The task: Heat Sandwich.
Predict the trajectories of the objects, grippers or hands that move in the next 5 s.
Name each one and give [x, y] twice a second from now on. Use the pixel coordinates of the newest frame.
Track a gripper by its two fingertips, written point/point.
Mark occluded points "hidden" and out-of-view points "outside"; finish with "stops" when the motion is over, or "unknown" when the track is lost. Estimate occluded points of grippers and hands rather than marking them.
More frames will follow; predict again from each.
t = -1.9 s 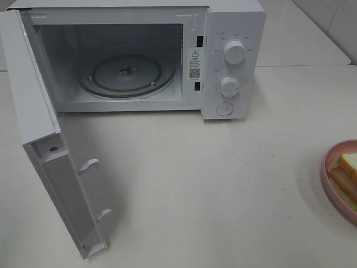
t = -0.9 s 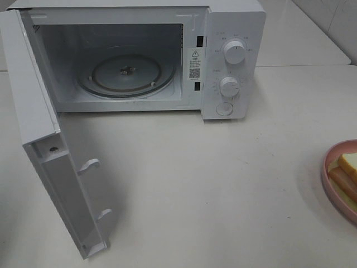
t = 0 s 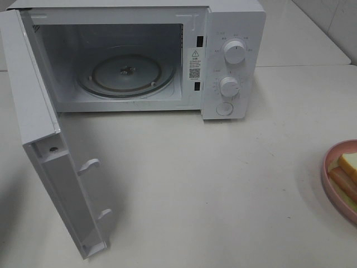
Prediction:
white microwave door: [50, 132] [50, 132] [61, 128] [92, 106] [109, 85] [111, 76] [112, 69] [112, 65] stops
left black gripper: outside outside [31, 98]/[36, 137] [66, 93]/[76, 131] [106, 80]/[123, 114] [131, 69]/[150, 98] [153, 58]/[173, 84] [169, 53]/[191, 77] [174, 59]/[195, 80] [162, 103]/[186, 113] [102, 129]/[142, 142]

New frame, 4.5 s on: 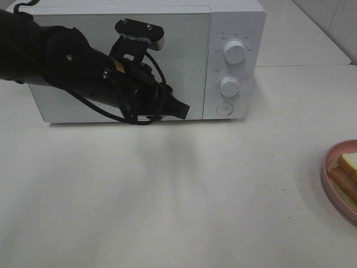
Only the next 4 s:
left black gripper: [162, 103]/[186, 113] [102, 129]/[142, 142] [54, 149]/[107, 165] outside outside outside outside outside outside

